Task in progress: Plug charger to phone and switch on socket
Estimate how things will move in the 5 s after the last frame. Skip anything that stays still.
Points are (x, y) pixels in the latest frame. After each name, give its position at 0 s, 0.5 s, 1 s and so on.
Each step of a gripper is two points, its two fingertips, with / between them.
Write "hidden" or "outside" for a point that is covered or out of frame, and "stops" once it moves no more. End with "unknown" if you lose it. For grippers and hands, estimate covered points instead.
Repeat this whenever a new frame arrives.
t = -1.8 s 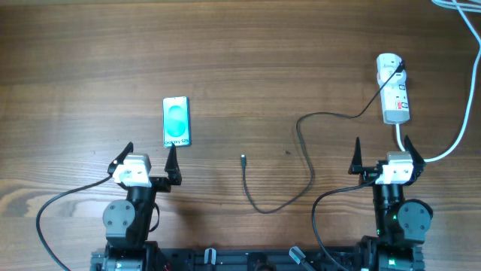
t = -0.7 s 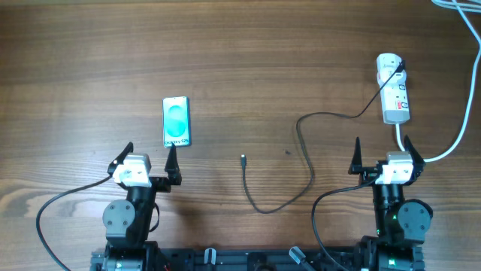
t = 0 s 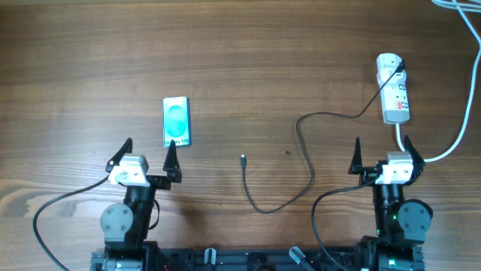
phone with turquoise screen: (177, 121) (177, 121) (177, 121) (177, 121) (177, 121) (177, 121) (177, 122) (178, 122) (178, 123) (180, 128) (183, 149)
robot's left gripper: (132, 139)/(172, 141) (126, 143)/(167, 143) (131, 98)/(172, 86) (155, 113)/(179, 106) (160, 128)/(192, 119) (162, 142)/(194, 133) (166, 139)/(197, 133) (173, 155)/(200, 150) (169, 144)/(202, 134) (173, 141)/(193, 135) (171, 167)/(203, 155)

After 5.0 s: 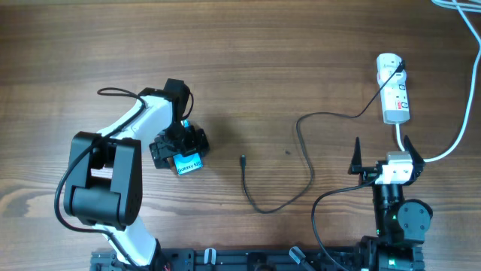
phone with turquoise screen: (183, 149) (183, 149) (183, 149) (183, 149) (183, 149) (185, 148) (207, 151) (218, 151) (218, 150) (210, 118) (206, 82)
robot's left gripper: (171, 167)/(203, 155) (170, 153)/(202, 141) (169, 157)/(201, 144) (169, 156)/(201, 143) (170, 153)/(200, 139) (174, 151)/(196, 141) (197, 154)/(217, 145) (214, 153)/(231, 142) (215, 148)/(234, 137) (200, 115)/(216, 100) (198, 88)/(202, 82)
robot's right gripper: (358, 138)/(403, 137) (357, 139)/(402, 136) (344, 140)/(385, 131) (357, 108)/(400, 101) (341, 130)/(369, 129) (304, 138)/(332, 135) (256, 153)/(278, 150) (216, 160)/(232, 156) (228, 158)/(229, 158) (225, 125)/(226, 125) (219, 96)/(219, 96)

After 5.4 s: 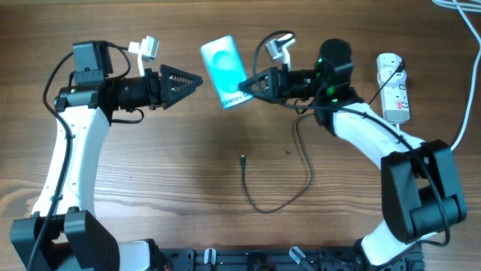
phone with turquoise screen: (226, 72) (207, 74) (191, 76) (190, 73) (189, 79) (185, 103) (186, 132) (198, 145) (201, 150) stops
robot's left gripper: (194, 87)/(200, 80) (192, 73)/(194, 65) (195, 73)/(194, 67) (194, 71)/(194, 68) (194, 70)/(194, 70) (177, 105)/(177, 105) (194, 133)/(194, 133) (193, 140)/(193, 140) (199, 146)/(201, 145) (197, 149)/(201, 148) (195, 150)/(202, 149)
robot's right gripper: (237, 90)/(237, 90) (206, 102)/(206, 103) (204, 93)/(204, 94) (203, 93)/(203, 93) (202, 93)/(202, 93) (219, 124)/(235, 129) (255, 145)/(284, 144) stops

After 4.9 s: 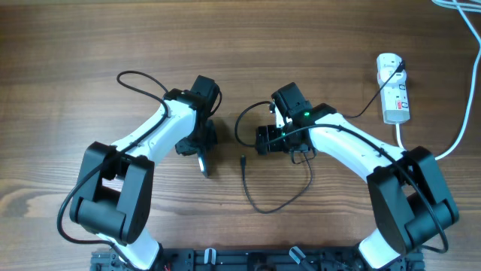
phone with turquoise screen: (201, 151) (201, 151) (202, 152) (203, 148) (199, 136) (184, 118) (177, 109) stops
black charger cable: (305, 151) (305, 151) (305, 151) (305, 151) (305, 151) (305, 151) (308, 152) (314, 152) (319, 153) stops
robot's left gripper: (197, 150)/(201, 149) (197, 149)/(203, 147) (198, 149)/(202, 148) (201, 150)/(203, 149) (199, 131)/(199, 131) (179, 105)/(179, 105) stops
robot's right gripper: (257, 147)/(287, 145) (257, 147)/(287, 145) (256, 147)/(287, 145) (256, 147)/(287, 145) (257, 142)/(280, 140) (238, 157)/(252, 155) (235, 172)/(252, 168) (279, 176)/(294, 174) (273, 172)/(284, 173) (274, 172)/(276, 172) (272, 169)/(276, 169)

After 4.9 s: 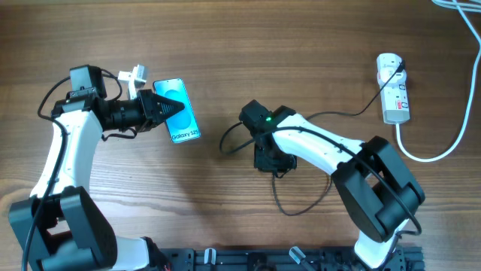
phone with turquoise screen: (177, 111) (178, 108) (187, 101) (204, 96) (216, 102) stops
black charger cable: (322, 152) (319, 150) (307, 152) (298, 154) (298, 147) (299, 146) (298, 144) (296, 142) stops
robot's left gripper: (182, 107)/(182, 106) (182, 106)/(182, 105) (186, 103)/(186, 103) (209, 92)/(209, 92) (223, 98)/(223, 98) stops
robot's right gripper: (272, 169)/(276, 169) (263, 167)/(263, 166) (233, 168)/(233, 168) (225, 174)/(225, 174) (225, 162)/(225, 161) (225, 161)/(226, 161) (235, 159)/(236, 159) (225, 156)/(225, 155) (222, 150)/(222, 150) stops

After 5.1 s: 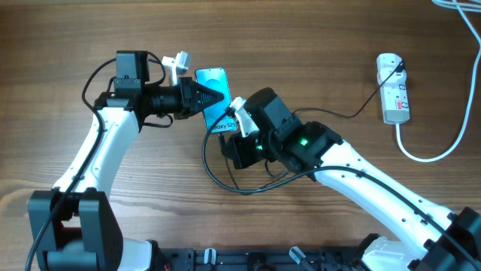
robot's left gripper: (221, 97)/(221, 97) (221, 97)/(221, 97) (220, 97)/(220, 96) (220, 97)/(220, 97) (220, 97)/(220, 96) (219, 96)/(219, 96) (219, 96)/(219, 96) (217, 95)/(217, 95) (215, 96)/(215, 96) (209, 97)/(209, 97) (222, 103)/(223, 102)
robot's right gripper: (224, 150)/(224, 150) (224, 149)/(225, 149) (224, 152)/(225, 152) (224, 150)/(224, 150) (221, 150)/(222, 150) (224, 148)/(224, 148) (225, 147)/(225, 146) (222, 144)/(222, 144) (221, 142)/(221, 142) (222, 149)/(246, 142) (221, 156)/(233, 153)

